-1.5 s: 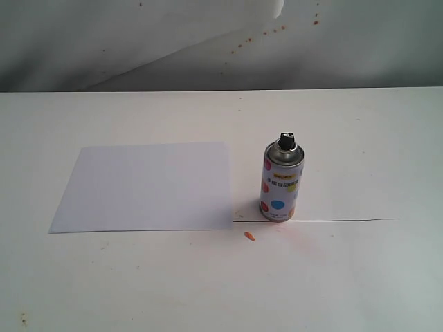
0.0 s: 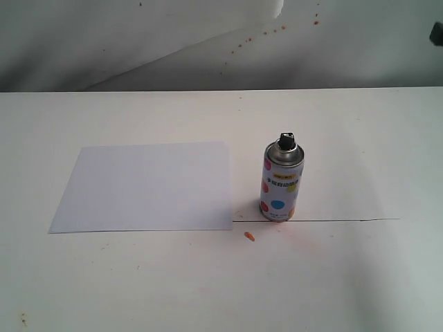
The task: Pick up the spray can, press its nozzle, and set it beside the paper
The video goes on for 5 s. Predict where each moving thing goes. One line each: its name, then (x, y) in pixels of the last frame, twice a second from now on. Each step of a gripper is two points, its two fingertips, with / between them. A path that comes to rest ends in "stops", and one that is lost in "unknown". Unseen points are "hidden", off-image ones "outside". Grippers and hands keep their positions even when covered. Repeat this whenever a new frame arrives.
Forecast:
robot's right gripper: outside outside (408, 116)/(408, 116) (351, 149)/(351, 148) (324, 215)/(325, 215) (314, 225)/(320, 205) (306, 227)/(326, 192) (311, 216)/(339, 177) (311, 211)/(331, 166) (308, 193)/(319, 150) (276, 201)/(282, 158)

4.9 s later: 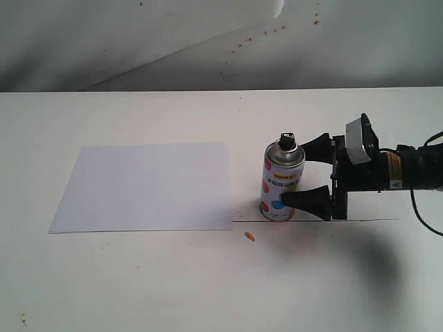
spray can with coloured dots: (281, 180) (281, 180) (281, 180) (281, 180) (281, 180) (281, 179) (281, 178) (281, 178) (280, 172) (273, 123) (261, 105)
robot's right gripper: (281, 198)/(288, 155) (263, 206)/(270, 162) (255, 202)/(263, 158) (253, 197)/(263, 154) (253, 197)/(263, 154) (253, 196)/(263, 153) (252, 190)/(265, 149) (252, 189)/(265, 149) (255, 184)/(261, 162) (256, 145)/(269, 120) (202, 127)/(219, 96)

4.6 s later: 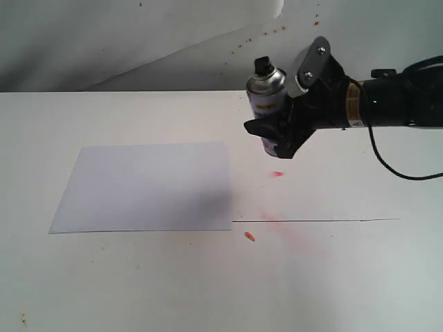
spray can with coloured dots: (271, 109) (258, 104) (244, 99) (241, 114) (221, 121) (203, 138) (192, 159) (204, 157) (208, 160) (200, 165) (201, 166)
robot's right gripper: (244, 125)/(260, 98) (197, 129)/(215, 98) (213, 110)/(237, 83) (239, 145)/(256, 113) (216, 151)/(224, 120) (202, 170)/(203, 139) (190, 183)/(190, 152) (203, 181)/(205, 151) (204, 182)/(208, 154) (190, 191)/(193, 162) (200, 190)/(200, 160)

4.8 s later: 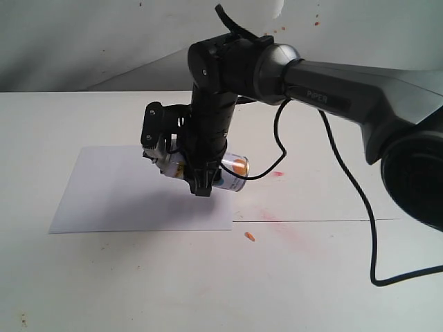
spray can with coloured dots: (200, 166) (202, 167) (203, 168) (202, 166) (206, 168) (212, 173) (209, 170) stops
robot's left gripper: outside outside outside (105, 151)/(105, 151) (114, 141)/(114, 141) (139, 156)/(139, 156) (139, 153)/(139, 153) (157, 166)/(157, 166) (172, 157)/(172, 157) (186, 166)/(186, 166) (186, 166)/(186, 166)
robot's right gripper: (198, 190)/(199, 160) (200, 191)/(201, 161) (200, 191)/(202, 161) (200, 187)/(202, 158) (203, 198)/(205, 169) (212, 198)/(214, 168) (209, 190)/(211, 160) (206, 191)/(209, 161) stops

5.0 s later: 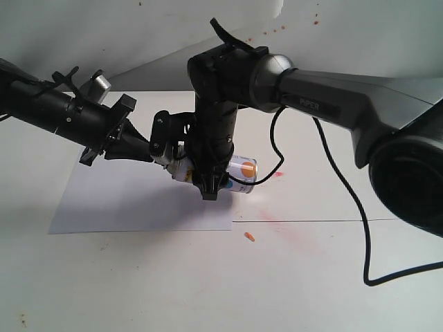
spray can with coloured dots: (209, 169) (210, 168) (231, 139) (249, 83) (273, 35) (319, 32) (324, 90) (289, 109) (268, 122) (268, 128) (268, 134)
robot's left gripper: (186, 166)/(186, 166) (173, 166)/(173, 166) (89, 122)/(89, 122) outside outside outside outside stops
robot's right gripper: (206, 193)/(208, 164) (210, 192)/(211, 162) (224, 160)/(234, 132) (214, 104)/(239, 92) (236, 40)/(268, 30) (300, 41)/(341, 28) (291, 99)/(331, 86) (260, 122)/(293, 108) (246, 119)/(276, 109) (245, 133)/(274, 124) (241, 131)/(279, 118)

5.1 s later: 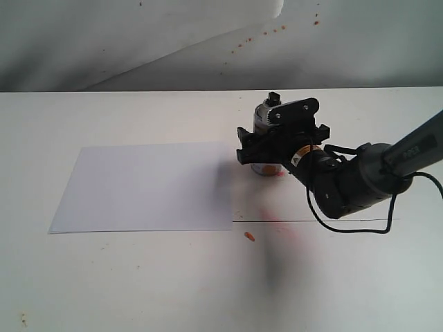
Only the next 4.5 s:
robot's right gripper: (241, 133)/(282, 121) outside outside outside outside outside outside outside outside outside

